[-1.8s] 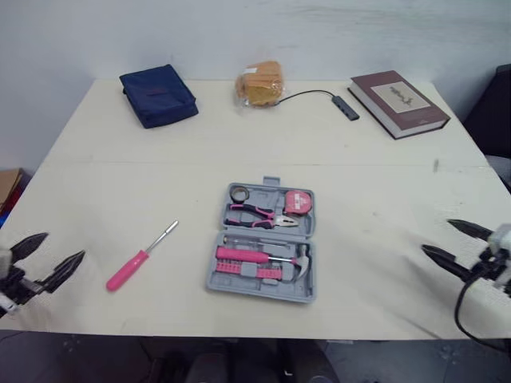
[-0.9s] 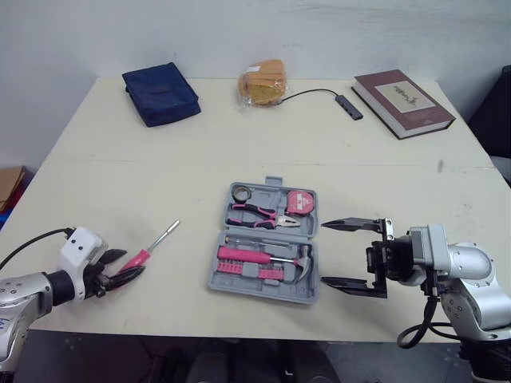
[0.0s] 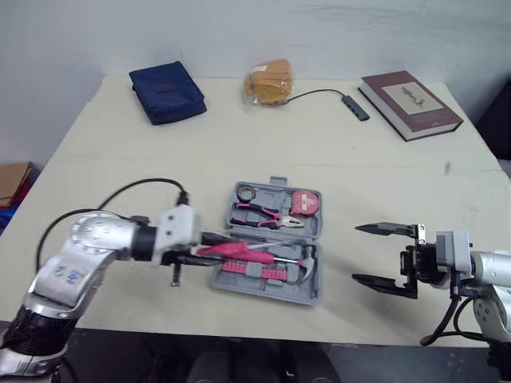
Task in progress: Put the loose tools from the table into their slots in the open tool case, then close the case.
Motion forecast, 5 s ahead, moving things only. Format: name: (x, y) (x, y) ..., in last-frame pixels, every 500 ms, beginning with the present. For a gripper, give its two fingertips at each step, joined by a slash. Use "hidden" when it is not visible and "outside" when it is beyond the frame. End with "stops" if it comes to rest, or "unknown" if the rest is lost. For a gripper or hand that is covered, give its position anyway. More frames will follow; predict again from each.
pink-handled screwdriver: (240, 248) (263, 279) (265, 284) (264, 285) (264, 285) (265, 285) (266, 285) (265, 285) (264, 285) (264, 286) (265, 298)
grey plastic tool case: (271, 242) (270, 242) (273, 242) (273, 242) (273, 242) (274, 242) (276, 244) (275, 244) (272, 243) (272, 243) (270, 253)
left gripper: (233, 241)/(224, 261) (248, 272)/(248, 286) (250, 275)/(251, 290) (276, 260)/(267, 285) (267, 279)/(265, 282) (266, 280)/(264, 283) (268, 281)/(265, 285) (249, 259)/(247, 263) (221, 228)/(219, 231) (229, 229)/(227, 232) (229, 240)/(227, 243)
right gripper: (354, 228)/(351, 276) (353, 229)/(348, 278) (351, 231)/(345, 278) (350, 230)/(342, 277) (350, 229)/(341, 274) (350, 230)/(341, 274) (349, 231)/(340, 274) (350, 228)/(338, 260) (341, 231)/(335, 249) (322, 238)/(322, 246) (311, 246)/(314, 250)

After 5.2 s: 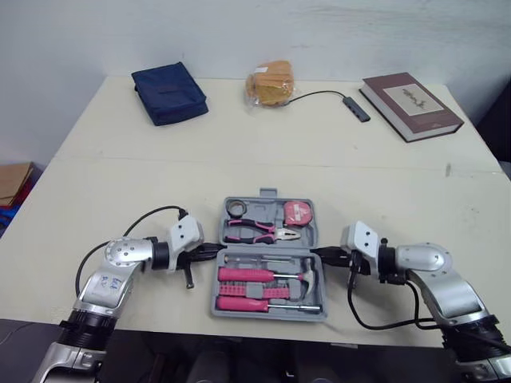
pink-handled screwdriver: (266, 306) (265, 308) (266, 309) (266, 310) (263, 307) (261, 304) (261, 300) (259, 284) (264, 282) hidden hidden
grey plastic tool case: (269, 259) (269, 261) (269, 261) (269, 261) (267, 260) (265, 259) (265, 252) (264, 236) (267, 245) (274, 258) (275, 263)
left gripper: (227, 247)/(225, 250) (228, 247)/(225, 249) (188, 195)/(210, 214) (212, 208)/(236, 221) (216, 216)/(236, 223) (221, 224)/(236, 225) (223, 220)/(231, 219) (219, 203)/(225, 206) (211, 211)/(220, 220) (159, 229)/(178, 247) (163, 227)/(175, 237)
right gripper: (310, 251)/(313, 255) (313, 253)/(316, 256) (361, 221)/(341, 235) (335, 223)/(315, 230) (326, 223)/(308, 228) (316, 224)/(301, 226) (314, 222)/(305, 225) (316, 212)/(307, 215) (326, 217)/(313, 222) (365, 227)/(348, 245) (366, 260)/(358, 273)

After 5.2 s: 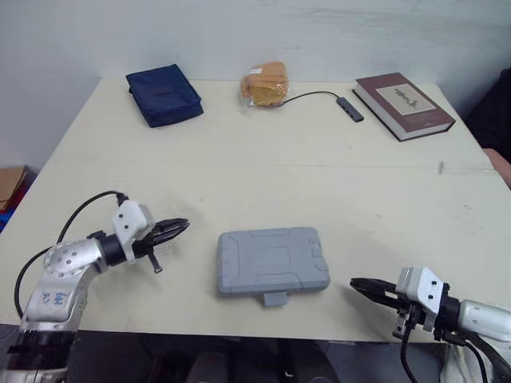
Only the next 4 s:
grey plastic tool case: (273, 263) (277, 263) (263, 246) (262, 241) (261, 237) (259, 236) (254, 236) (248, 236) (250, 234)
left gripper: (188, 220)/(190, 223) (236, 223)/(238, 227) (223, 232)/(224, 236) (247, 230)/(249, 234) (272, 227)/(274, 231) (275, 223)/(277, 227) (273, 220)/(274, 224) (268, 219)/(270, 223) (249, 216)/(251, 220)
right gripper: (351, 279)/(350, 283) (319, 298)/(319, 302) (302, 252)/(301, 255) (302, 246)/(301, 250) (303, 240)/(301, 244) (295, 241)/(293, 245) (285, 243)/(283, 247) (277, 245)/(276, 248) (294, 241)/(293, 245)

